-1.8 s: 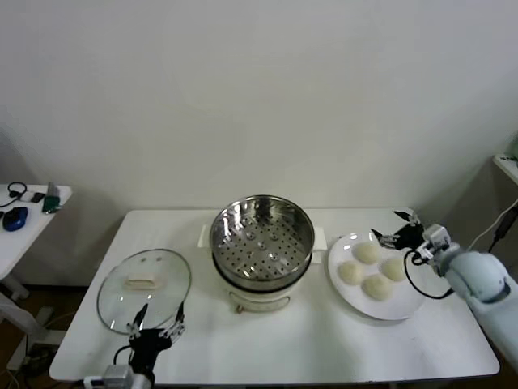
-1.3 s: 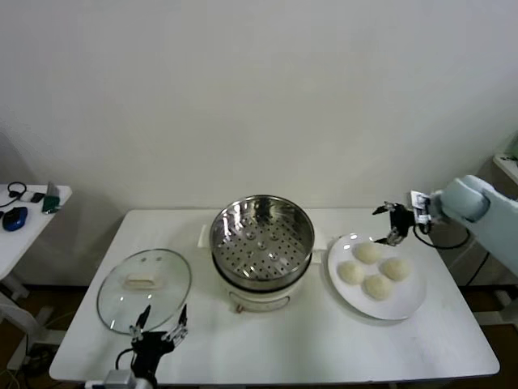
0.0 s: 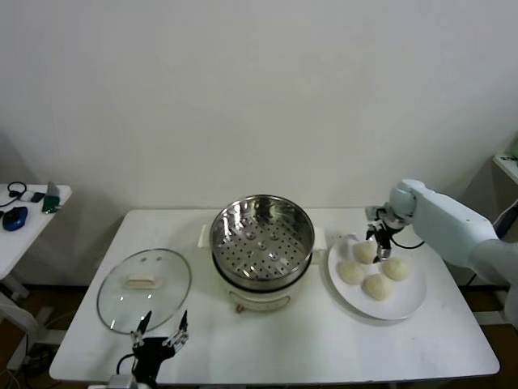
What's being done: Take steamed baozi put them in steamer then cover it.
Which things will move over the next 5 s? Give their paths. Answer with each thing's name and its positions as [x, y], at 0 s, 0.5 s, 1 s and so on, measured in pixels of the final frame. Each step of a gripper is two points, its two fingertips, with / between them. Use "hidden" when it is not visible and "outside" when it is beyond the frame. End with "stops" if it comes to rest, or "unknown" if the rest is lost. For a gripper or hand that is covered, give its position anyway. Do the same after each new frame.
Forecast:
white baozi: [367, 252] [365, 247] [334, 196] [299, 203] [270, 222] [266, 223] stops
robot's right gripper: [368, 241]/[374, 263] [366, 234]/[371, 252] [319, 175]/[332, 194] [270, 204]/[291, 215] [261, 219]/[280, 226] [254, 217]/[277, 226] [272, 191]/[297, 209] [355, 208]/[368, 236] [363, 249]/[370, 277] [353, 258]/[358, 284] [352, 260]/[355, 280]

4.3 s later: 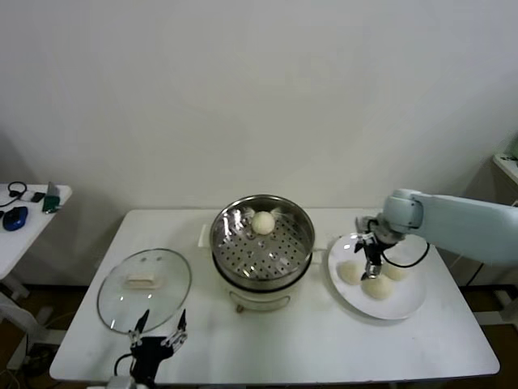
white baozi: [351, 272] [350, 271] [344, 256] [318, 201] [264, 213] [242, 235] [237, 241] stops
robot's right gripper: [356, 256]/[362, 283] [351, 260]/[355, 282] [352, 244]/[355, 263] [313, 182]/[317, 203] [252, 209]/[258, 231] [239, 229]/[245, 250] [235, 227]/[242, 253] [294, 211]/[305, 238] [376, 249]/[389, 279] [385, 266]/[395, 295] [378, 276]/[386, 301]

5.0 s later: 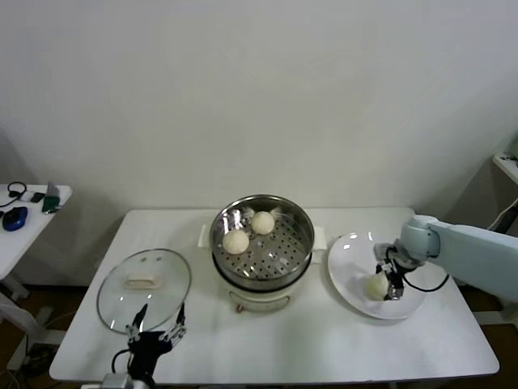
white baozi: [377, 286] [371, 262] [335, 250] [279, 246] [263, 262] stops
white baozi: hidden [395, 268] [395, 268] [395, 268] [395, 268] [395, 268] [395, 268] [395, 268] [395, 268] [394, 268] [395, 256]
robot's right gripper: [378, 276]/[386, 301] [374, 263]/[381, 284] [319, 189]/[334, 209] [261, 235]/[285, 246] [253, 260]/[277, 267] [248, 257]/[278, 266] [309, 208]/[335, 231] [392, 225]/[407, 253] [404, 246]/[415, 273] [395, 256]/[404, 280] [396, 250]/[403, 271]

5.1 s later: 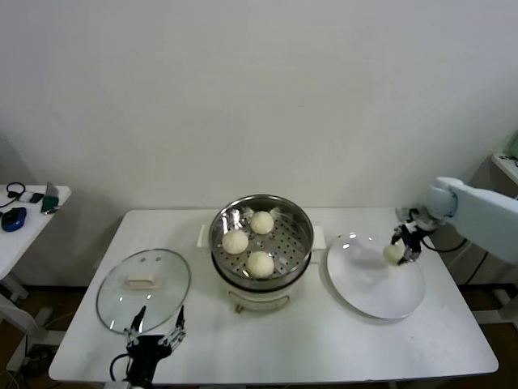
white baozi: [395, 254] [339, 204] [295, 215] [286, 237] [283, 242] stops
robot's left gripper: [145, 308]/[181, 307] [147, 303]/[183, 303] [144, 303]/[180, 303] [144, 304]/[180, 303] [144, 303]/[180, 303] [139, 295]/[177, 297] [138, 283]/[176, 288] [128, 270]/[166, 279] [111, 263]/[139, 278] [124, 275]/[136, 290] [129, 270]/[136, 286]
robot's right gripper: [393, 242]/[400, 262] [340, 185]/[347, 207] [291, 205]/[298, 228] [286, 228]/[293, 250] [282, 225]/[291, 253] [288, 174]/[286, 204] [356, 160]/[336, 181] [398, 204]/[371, 216] [403, 280]/[374, 286] [405, 289]/[374, 292] [404, 291]/[372, 294]

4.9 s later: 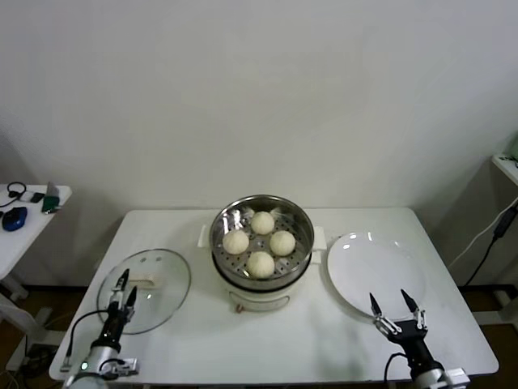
glass lid with white handle: [144, 291] [144, 291] [142, 291] [131, 267] [155, 246] [203, 233] [246, 234] [267, 236] [265, 237] stops
robot's left gripper: [128, 272]/[136, 288] [131, 262]/[137, 276] [133, 267]/[134, 271] [122, 256]/[123, 258] [125, 212]/[127, 214] [189, 206]/[190, 208] [238, 206]/[239, 208] [257, 209]/[258, 211] [255, 209]/[256, 212] [253, 212]/[253, 214] [251, 207]/[253, 220]
robot's right gripper: [404, 291]/[372, 294] [403, 292]/[371, 295] [401, 291]/[369, 293] [405, 289]/[371, 292] [406, 293]/[373, 297] [407, 294]/[374, 297] [416, 297]/[383, 300] [418, 299]/[385, 302] [420, 300]/[386, 302] [420, 299]/[386, 302] [422, 297]/[388, 299]

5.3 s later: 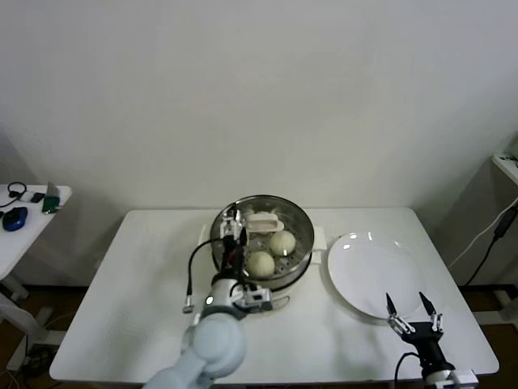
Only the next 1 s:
robot's left gripper: [236, 206]/[244, 227] [179, 225]/[207, 243] [159, 271]/[193, 277]
robot's right gripper: [423, 294]/[389, 295] [416, 292]/[382, 292] [410, 291]/[376, 293]

